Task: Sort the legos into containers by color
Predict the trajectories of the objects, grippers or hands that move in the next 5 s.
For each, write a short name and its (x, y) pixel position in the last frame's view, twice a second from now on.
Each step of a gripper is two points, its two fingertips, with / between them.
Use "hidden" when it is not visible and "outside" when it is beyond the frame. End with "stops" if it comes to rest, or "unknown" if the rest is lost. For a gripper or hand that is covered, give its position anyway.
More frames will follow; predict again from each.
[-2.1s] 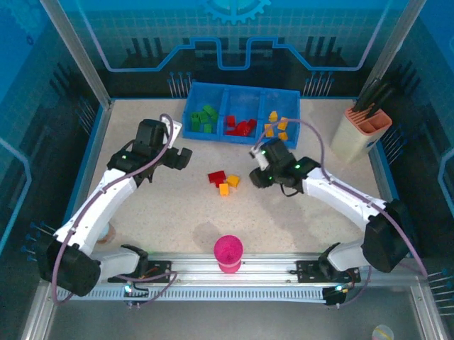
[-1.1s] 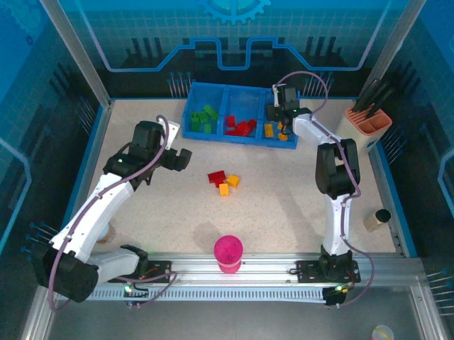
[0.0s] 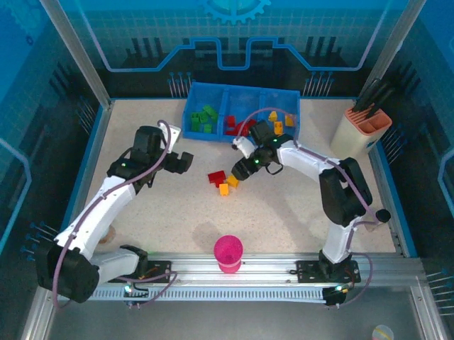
yellow lego brick: (233, 181) (231, 181) (229, 181) hidden hidden hidden (281, 117) hidden hidden (275, 115) (275, 115)
robot's left gripper: (162, 145)/(187, 155) (161, 144)/(186, 155) (161, 145)/(186, 156) (161, 145)/(186, 156) (160, 144)/(185, 155) (155, 145)/(181, 154) (154, 144)/(180, 154) (153, 144)/(180, 153) (152, 146)/(179, 153) (148, 143)/(176, 149) (148, 143)/(176, 149)
robot's right gripper: (235, 174)/(246, 164) (231, 196)/(240, 185) (230, 190)/(239, 178) (231, 185)/(235, 178) (255, 148)/(261, 144) (274, 110)/(281, 107) (274, 106)/(283, 103) (253, 113)/(268, 108) (223, 167)/(241, 164) (214, 188)/(232, 184) (214, 194)/(228, 190)

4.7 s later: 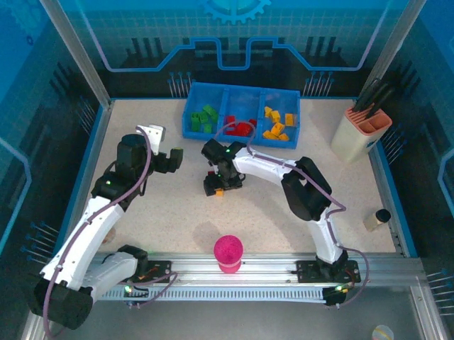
yellow lego brick: (219, 190) (221, 189) hidden hidden hidden (281, 121) stops
robot's left gripper: (149, 143)/(177, 149) (148, 143)/(176, 149) (149, 143)/(177, 149) (154, 145)/(181, 153) (161, 149)/(187, 157) (176, 156)/(199, 162) (197, 181)/(217, 188) (206, 178)/(223, 184) (212, 182)/(219, 184) (227, 139)/(234, 141) (239, 124)/(246, 126)
robot's right gripper: (212, 194)/(229, 189) (215, 193)/(226, 190) (239, 178)/(247, 176) (267, 122)/(274, 120) (276, 114)/(284, 112) (273, 113)/(285, 111) (268, 105)/(282, 102) (264, 108)/(278, 105) (265, 107)/(278, 102) (272, 121)/(286, 117) (257, 161)/(275, 152)

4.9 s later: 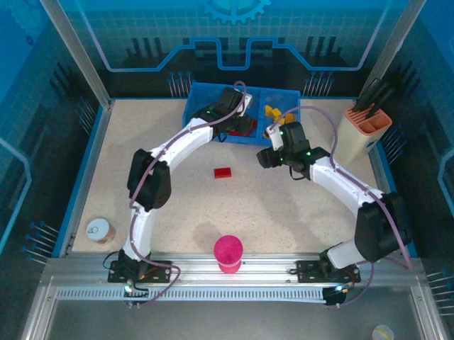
robot's left gripper: (240, 120)/(247, 123) (239, 118)/(245, 120) (238, 116)/(245, 118) (237, 111)/(248, 114) (206, 58)/(225, 66) (142, 122)/(170, 128) (138, 137)/(166, 144) (137, 136)/(166, 143) (138, 136)/(166, 143) (136, 136)/(164, 143) (133, 136)/(162, 141)
robot's right gripper: (262, 155)/(277, 148) (249, 193)/(266, 180) (246, 198)/(262, 185) (246, 199)/(261, 185) (226, 185)/(235, 165) (221, 177)/(225, 156) (222, 177)/(224, 158) (224, 179)/(225, 166) (225, 176)/(225, 169) (242, 113)/(246, 106) (241, 110)/(245, 104)

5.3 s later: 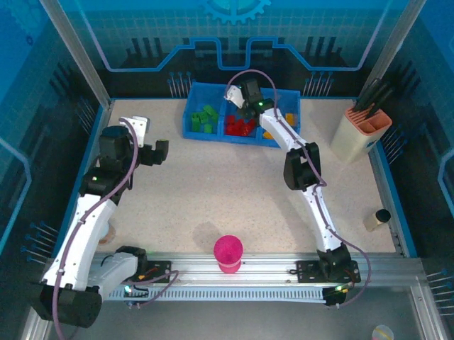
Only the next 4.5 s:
robot's left gripper: (132, 135)/(162, 141) (134, 136)/(163, 141) (134, 135)/(163, 140) (132, 141)/(159, 141) (131, 157)/(156, 153) (144, 166)/(166, 164) (150, 155)/(173, 156) stops
robot's right gripper: (243, 108)/(246, 103) (244, 108)/(249, 102) (240, 110)/(250, 96) (238, 92)/(256, 72) (256, 138)/(278, 124) (272, 151)/(297, 140) (294, 161)/(320, 156) (293, 168)/(316, 163) (290, 157)/(313, 151) (289, 159)/(312, 153)

